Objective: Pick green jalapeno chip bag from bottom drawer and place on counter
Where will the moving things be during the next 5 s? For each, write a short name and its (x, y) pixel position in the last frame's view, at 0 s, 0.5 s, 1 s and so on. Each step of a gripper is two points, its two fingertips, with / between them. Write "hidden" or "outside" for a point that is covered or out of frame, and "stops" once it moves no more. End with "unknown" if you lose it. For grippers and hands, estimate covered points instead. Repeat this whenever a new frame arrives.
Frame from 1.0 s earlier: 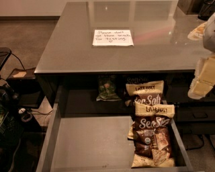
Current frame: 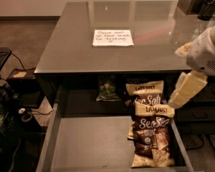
robot gripper with yellow fingers: (172, 105)/(176, 53) (145, 111)/(157, 66) (136, 112)/(152, 68) (134, 114)/(151, 71) (121, 121)/(139, 81) (109, 124)/(128, 87) (105, 123)/(125, 86) (101, 121)/(122, 86) (97, 119)/(118, 85) (94, 113)/(114, 82) (95, 105)/(112, 79)

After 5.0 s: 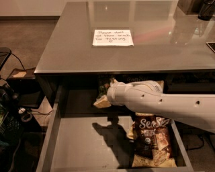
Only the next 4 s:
green jalapeno chip bag: (108, 87) (108, 87) (108, 87) (107, 88) (104, 89) (102, 90) (102, 89) (101, 91) (99, 96)
robot gripper with yellow fingers: (95, 105)/(112, 79) (102, 98)/(114, 80) (104, 95)/(113, 83) (102, 95)/(109, 86) (98, 98)/(103, 87) (96, 99)/(99, 89) (97, 98)/(100, 91) (97, 98)/(101, 93) (98, 101)/(102, 96)

